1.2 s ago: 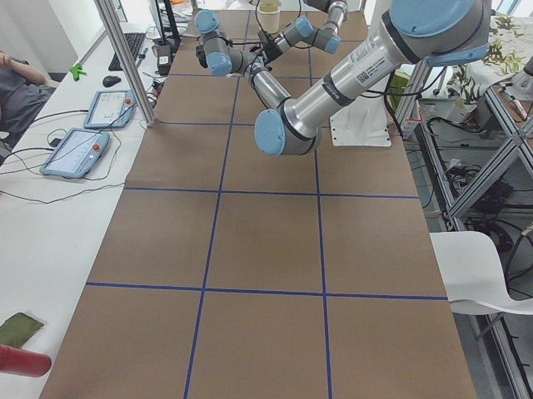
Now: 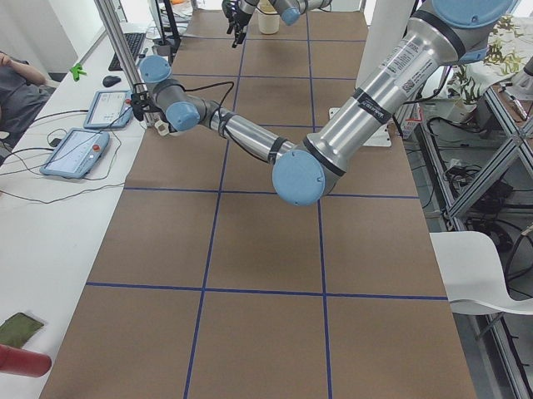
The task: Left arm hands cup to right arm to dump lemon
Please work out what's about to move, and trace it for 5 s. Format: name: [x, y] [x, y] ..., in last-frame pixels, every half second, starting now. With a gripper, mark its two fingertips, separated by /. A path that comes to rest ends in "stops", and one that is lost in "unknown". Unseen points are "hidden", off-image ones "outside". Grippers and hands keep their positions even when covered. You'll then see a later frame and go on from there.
white mug: [163, 124] [187, 160] [210, 196] [228, 211] [244, 220] [247, 222] [249, 223] [250, 224] hidden hidden hidden
robot's left gripper: [175, 128]/[174, 127] [180, 169]/[180, 168] [209, 203]/[209, 202] [230, 223]/[230, 222] [245, 225]/[245, 224] [253, 231]/[253, 221] [246, 236]/[252, 214] [207, 261]/[217, 236] [192, 278]/[205, 251] [189, 282]/[204, 255] [191, 285]/[203, 257]
robot's right gripper: [232, 47]/[227, 35] [233, 29]/[227, 18] [241, 21]/[236, 11] [249, 16]/[245, 8] [253, 14]/[249, 6] [255, 14]/[252, 6] [259, 14]/[257, 5] [264, 10]/[264, 4] [270, 10]/[270, 5] [274, 11]/[273, 5] [272, 6]/[271, 1]

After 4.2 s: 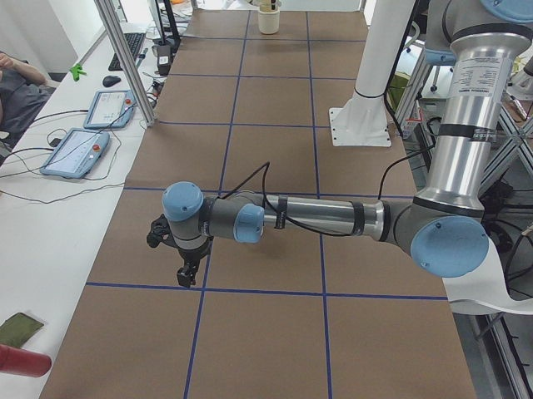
robot's left gripper: [192, 281]/[206, 254] [189, 284]/[203, 256] [192, 285]/[204, 258] [195, 288]/[206, 260] [207, 289]/[218, 261] [210, 290]/[220, 262] [210, 290]/[220, 262] [213, 291]/[224, 262] [220, 291]/[229, 262] stops
robot's right gripper: [272, 11]/[272, 5] [273, 10]/[272, 4] [271, 5]/outside [271, 6]/[271, 0] [271, 6]/[271, 0] [271, 6]/[271, 0] [271, 6]/[271, 0] [271, 6]/outside [270, 6]/[271, 0] [265, 5]/outside [262, 5]/outside

